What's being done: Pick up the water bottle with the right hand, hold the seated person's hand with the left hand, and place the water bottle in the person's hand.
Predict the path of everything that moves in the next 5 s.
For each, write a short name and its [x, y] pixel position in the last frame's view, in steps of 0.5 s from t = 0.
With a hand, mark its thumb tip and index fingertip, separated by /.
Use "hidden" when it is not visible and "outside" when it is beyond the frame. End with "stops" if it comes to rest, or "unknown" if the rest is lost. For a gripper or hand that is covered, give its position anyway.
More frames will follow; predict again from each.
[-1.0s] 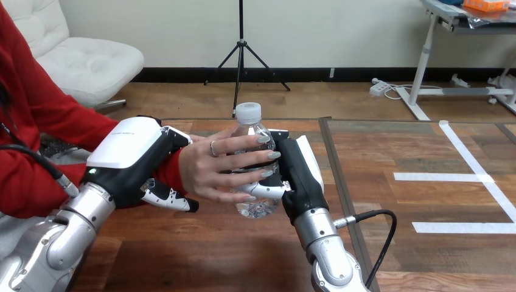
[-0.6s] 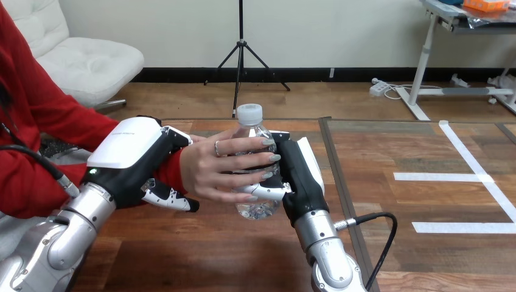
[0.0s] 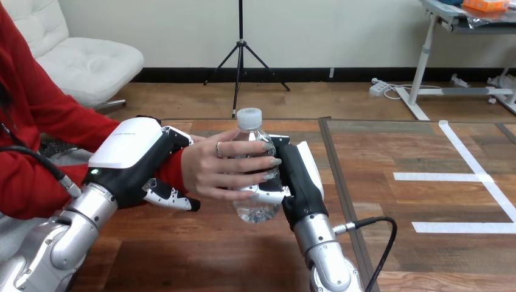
clear plastic water bottle: [254, 170] [251, 177] [249, 178] [249, 177] [247, 176] [246, 173] [245, 170] [243, 168] [244, 170] [243, 172] [241, 174]
left robot hand: [198, 206]/[189, 148] [198, 204]/[187, 148] [197, 203]/[187, 147] [197, 202]/[187, 147] [198, 203]/[191, 147] [199, 205]/[195, 145] [201, 207]/[198, 142] [202, 206]/[200, 136] [205, 209]/[202, 127] [208, 211]/[202, 119] [211, 211]/[200, 113]
right robot hand: [230, 190]/[244, 148] [222, 192]/[242, 154] [217, 191]/[240, 154] [217, 190]/[239, 153] [218, 190]/[240, 150] [221, 184]/[242, 140] [223, 175]/[244, 126] [221, 169]/[256, 113] [225, 164]/[262, 109] [227, 157]/[264, 108] [231, 149]/[264, 107]
person's right hand with ring: [241, 131]/[272, 146] [238, 135]/[269, 150] [236, 135]/[269, 146] [235, 134]/[270, 143] [235, 132]/[269, 143] [235, 130]/[268, 141] [233, 128]/[266, 137] [231, 125]/[264, 133] [229, 128]/[264, 135] [228, 130]/[263, 138] [227, 131]/[261, 140]

